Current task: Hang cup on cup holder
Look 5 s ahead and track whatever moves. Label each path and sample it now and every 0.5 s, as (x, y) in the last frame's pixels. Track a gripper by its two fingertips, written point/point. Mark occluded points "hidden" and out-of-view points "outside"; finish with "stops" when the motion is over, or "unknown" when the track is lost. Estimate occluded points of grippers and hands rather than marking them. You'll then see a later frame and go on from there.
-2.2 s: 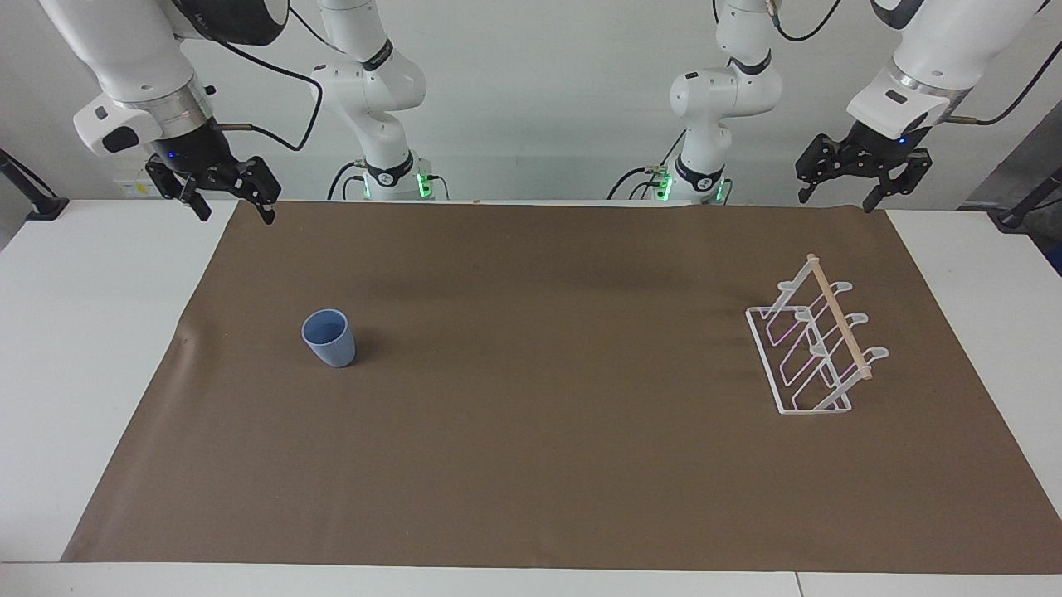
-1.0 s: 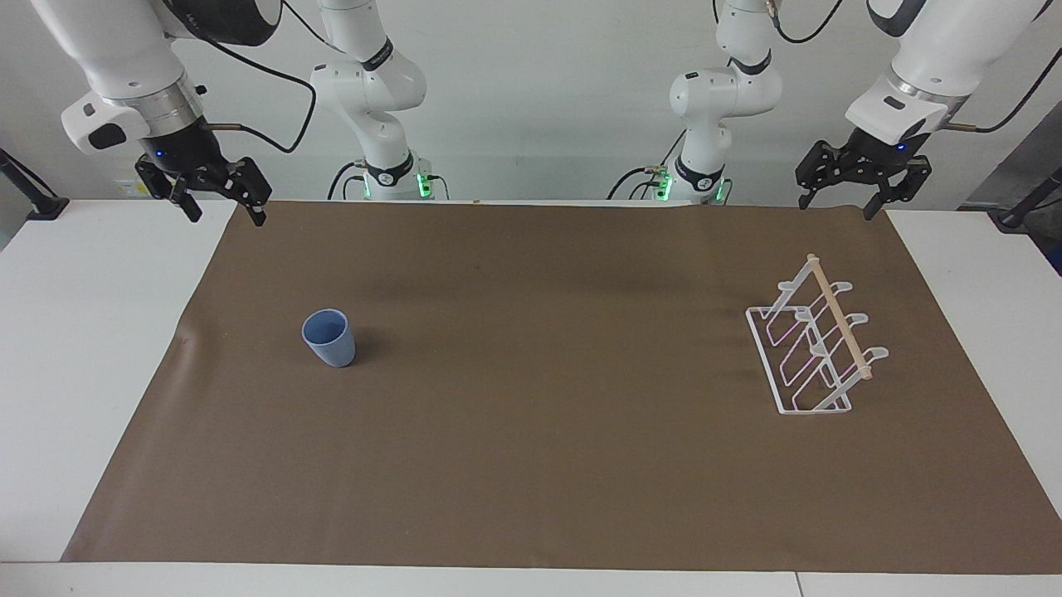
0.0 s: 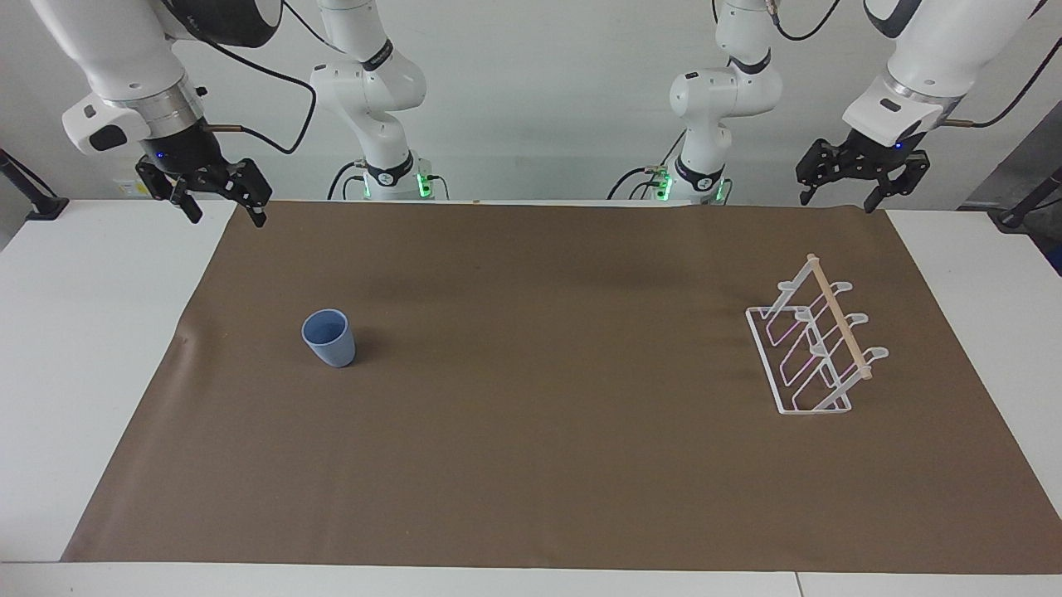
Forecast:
robot's left gripper: (808, 200)/(868, 206) (806, 203)/(865, 209) (806, 205)/(865, 210) (804, 202)/(862, 208) (796, 194)/(854, 202) (792, 198)/(850, 205) (793, 205)/(850, 212) (800, 217)/(858, 223) (800, 225)/(857, 230) stops
robot's right gripper: (199, 219)/(259, 223) (200, 219)/(260, 223) (232, 238)/(292, 239) (253, 275)/(308, 275) (273, 312)/(325, 312) (279, 329)/(329, 330) (287, 327)/(335, 328) (279, 330)/(326, 331) (282, 330)/(329, 331) stops

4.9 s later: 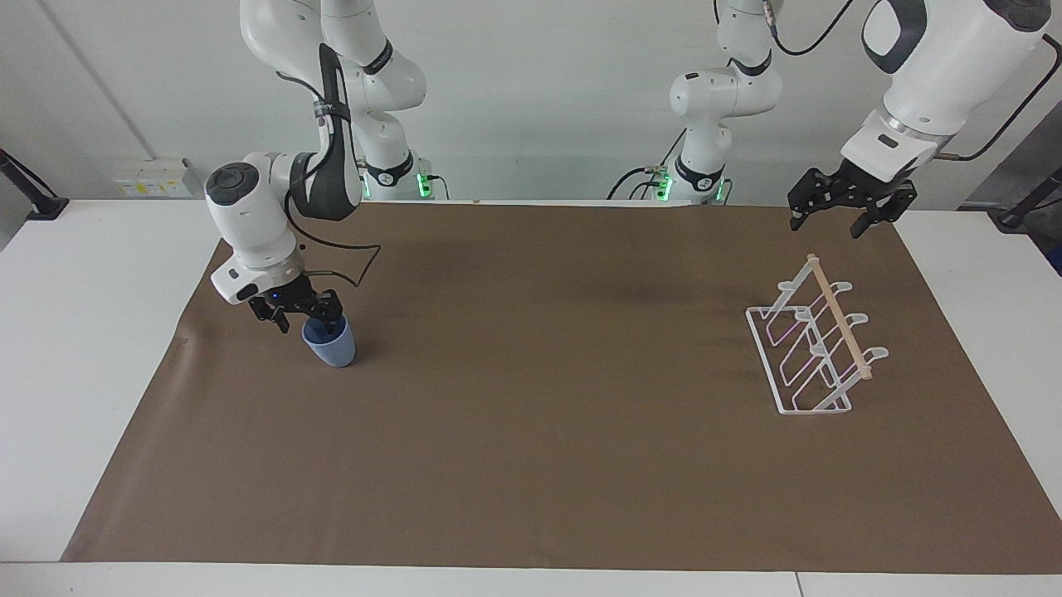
blue cup: (329, 337) (329, 337) (330, 332) (329, 333) (329, 338) (360, 322) (427, 294) (470, 254) (504, 216) (538, 204) (566, 195)
robot's left gripper: (798, 226)/(855, 232) (793, 228)/(849, 234) (768, 227)/(816, 231) (758, 226)/(801, 229) (745, 224)/(780, 225) (731, 220)/(747, 210) (708, 216)/(711, 192) (651, 218)/(648, 183) (640, 226)/(627, 188) (603, 216)/(586, 179) (591, 224)/(570, 188)
robot's right gripper: (287, 330)/(331, 331) (304, 334)/(319, 334) (311, 334)/(314, 334) (311, 336)/(314, 336) (305, 340)/(308, 340) (340, 326)/(343, 326) (402, 301)/(405, 300) (451, 270)/(453, 268) (481, 228)/(484, 226) (518, 219)/(520, 217) (548, 209)/(551, 207)

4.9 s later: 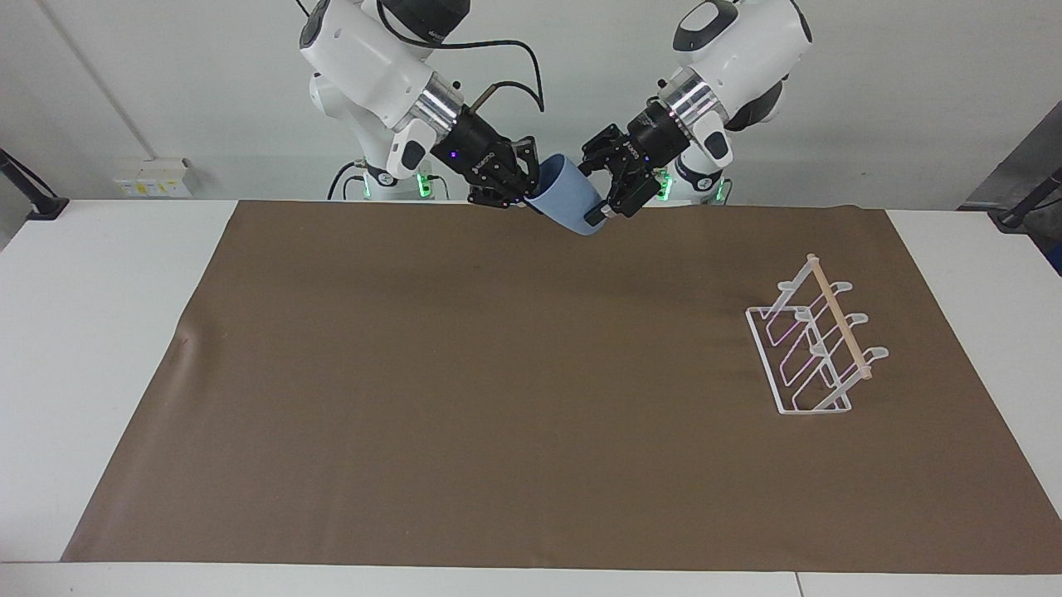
blue cup: (564, 196) (579, 192) (579, 192) (583, 193) (597, 201) (624, 222) (677, 245) (759, 268) (829, 293) (860, 320) (862, 337)
robot's left gripper: (589, 222)/(569, 186) (601, 231)/(580, 195) (596, 230)/(583, 204) (598, 230)/(587, 204) (605, 233)/(594, 207) (628, 248)/(618, 225) (697, 277)/(696, 257) (778, 293)/(788, 274) (851, 316)/(873, 294) (875, 347)/(905, 323) (874, 361)/(904, 338)
robot's right gripper: (545, 210)/(548, 208) (559, 206)/(562, 204) (560, 208)/(562, 206) (560, 208)/(564, 205) (539, 217)/(570, 195) (529, 218)/(572, 188) (508, 234)/(554, 199) (473, 253)/(523, 219) (428, 247)/(481, 215) (357, 227)/(414, 200) (273, 226)/(337, 210)

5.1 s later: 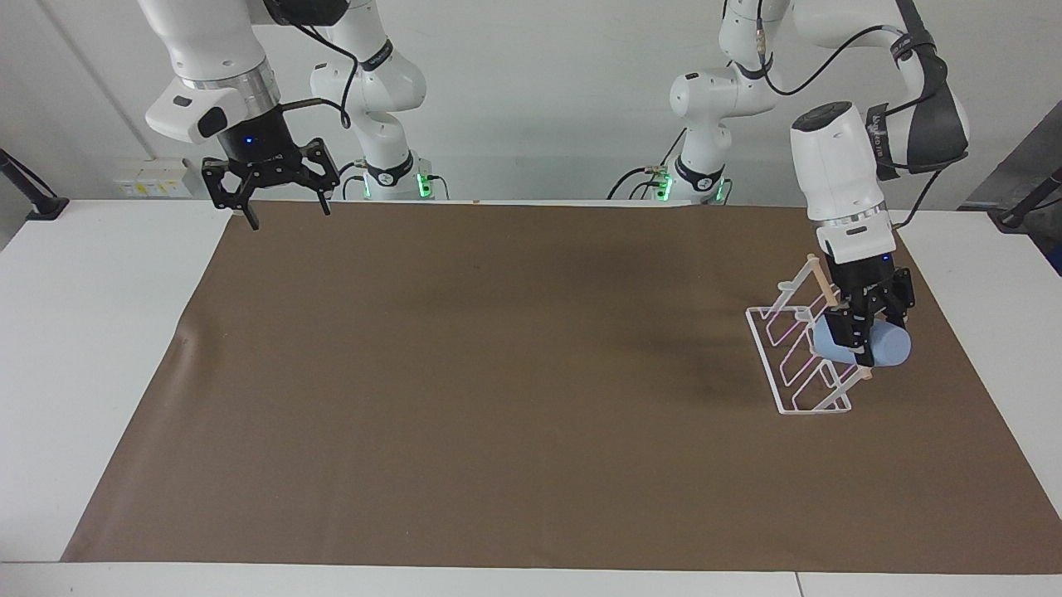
blue cup: (861, 340) (854, 348) (844, 352) (839, 352) (824, 363) (801, 366) stops
robot's left gripper: (872, 364)/(902, 342) (865, 372)/(895, 350) (853, 374)/(883, 354) (846, 374)/(876, 354) (848, 374)/(876, 354) (846, 372)/(883, 345) (848, 369)/(877, 344) (828, 359)/(843, 334) (796, 352)/(806, 326) (805, 309)/(839, 287) (798, 263)/(854, 259)
robot's right gripper: (259, 225)/(325, 212) (235, 223)/(301, 216) (235, 226)/(297, 222) (229, 222)/(290, 219) stops

